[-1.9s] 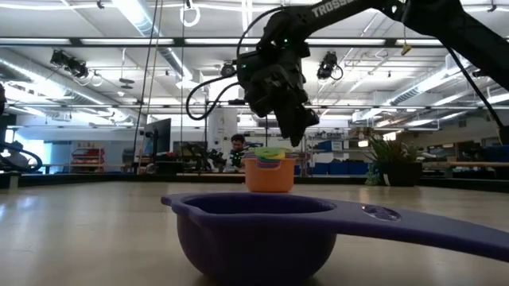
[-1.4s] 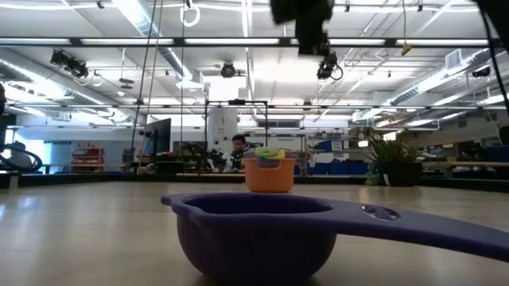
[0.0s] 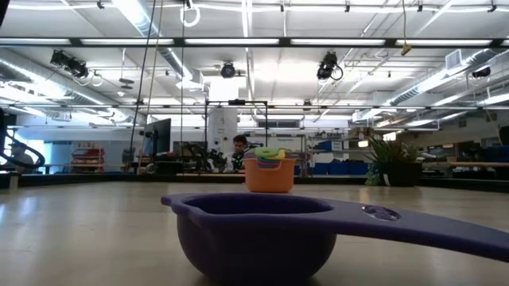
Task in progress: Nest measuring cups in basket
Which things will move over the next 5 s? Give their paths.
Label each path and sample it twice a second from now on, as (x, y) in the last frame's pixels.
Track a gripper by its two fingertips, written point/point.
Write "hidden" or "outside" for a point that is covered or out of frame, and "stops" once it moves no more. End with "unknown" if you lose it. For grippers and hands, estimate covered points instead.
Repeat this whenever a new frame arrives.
small purple measuring cup: (298, 230) (298, 230) (298, 230) (292, 231) (285, 196) (278, 161) (240, 12) (239, 62) (243, 116) (259, 128) (275, 140)
robot's left gripper: (182, 6)/outside (247, 108)/(262, 99) (260, 157)/(274, 151) (237, 209)/(249, 212) (242, 250)/(252, 257) (234, 163)/(235, 163) (239, 33)/(238, 32) (239, 71)/(239, 71) (250, 120)/(249, 120) (266, 128)/(265, 128) (276, 141)/(275, 141)

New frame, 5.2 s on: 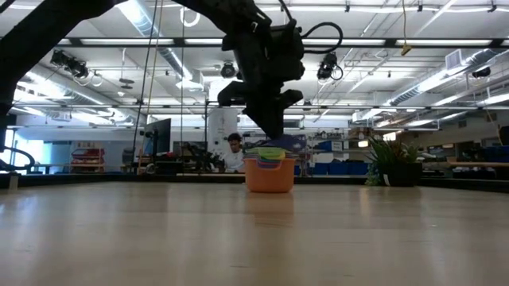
small purple measuring cup: (282, 145) (281, 146) (280, 148) (279, 149) (279, 149) (279, 149) (279, 149) (278, 149) (266, 148) (271, 149) (271, 149)
stack of colourful measuring cups with orange outer cup: (270, 171) (270, 171) (270, 171) (270, 171) (270, 171) (270, 171) (270, 171) (269, 171) (254, 167) (264, 170) (265, 170)
robot's left gripper: (282, 140)/(278, 140) (279, 125)/(276, 125) (253, 51)/(253, 46) (207, 68)/(208, 63) (163, 124)/(164, 124) (218, 158)/(218, 158) (240, 166)/(240, 166) (251, 181)/(251, 181) (276, 172)/(276, 172) (277, 175)/(277, 175) (246, 164)/(246, 164)
robot's right gripper: outside outside outside (399, 23)/(399, 24) (361, 76)/(361, 76) (351, 133)/(351, 133) (335, 157)/(335, 157) (302, 170)/(302, 170) (278, 164)/(278, 164) (294, 173)/(294, 173) (310, 161)/(310, 161)

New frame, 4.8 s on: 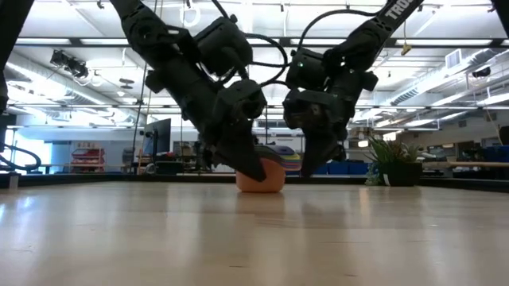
robot's left gripper: (265, 180)/(265, 180) (221, 153)/(221, 153) (230, 149)/(230, 149) (231, 160)/(231, 160) stops
robot's right gripper: (302, 176)/(302, 176) (301, 111)/(301, 111) (255, 123)/(255, 123) (258, 136)/(258, 136) (269, 146)/(269, 146) (276, 151)/(276, 151) (283, 154)/(283, 154) (298, 148)/(298, 148) (279, 126)/(279, 126) (277, 155)/(277, 155) (290, 170)/(290, 170)

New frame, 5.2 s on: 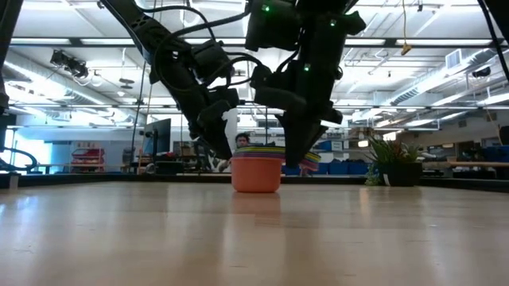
robot's left gripper: (232, 160)/(232, 160) (234, 158)/(234, 158) (255, 127)/(255, 127) (279, 136)/(279, 136) (287, 148)/(287, 148) (293, 158)/(293, 158) (293, 164)/(293, 164) (290, 167)/(290, 167) (291, 166)/(291, 166) (293, 162)/(293, 162) (280, 160)/(280, 160)
robot's right gripper: (291, 168)/(291, 168) (291, 156)/(291, 156) (293, 120)/(293, 120) (316, 81)/(316, 81) (312, 116)/(312, 116) (315, 153)/(315, 153) (307, 160)/(307, 160) (302, 174)/(302, 174) (299, 172)/(299, 172) (296, 170)/(296, 170) (303, 157)/(303, 157)

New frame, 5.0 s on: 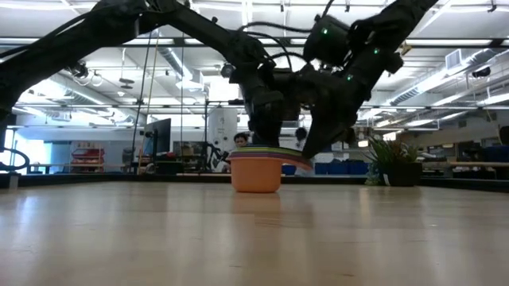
robot's left gripper: (280, 160)/(280, 160) (272, 138)/(272, 138) (266, 120)/(266, 120) (293, 83)/(294, 83) (295, 80)/(296, 80) (299, 80)/(300, 80) (310, 102)/(311, 102) (321, 104)/(322, 104) (316, 107)/(317, 107) (304, 111)/(309, 109) (282, 116)/(317, 107)
robot's right gripper: (303, 157)/(303, 157) (339, 87)/(339, 87) (413, 61)/(412, 61) (442, 38)/(442, 38) (464, 31)/(463, 31) (471, 20)/(468, 22) (455, 1)/(453, 3) outside outside stops

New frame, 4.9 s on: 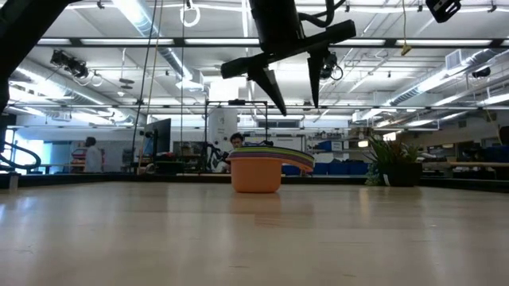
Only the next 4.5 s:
robot's left gripper: (287, 115)/(317, 107) (275, 119)/(317, 110) (267, 130)/(307, 124) (264, 140)/(300, 141) (266, 137)/(301, 139) (269, 146)/(303, 150) (269, 160)/(303, 167) (268, 163)/(304, 169) (264, 163)/(298, 171) (258, 162)/(292, 172)

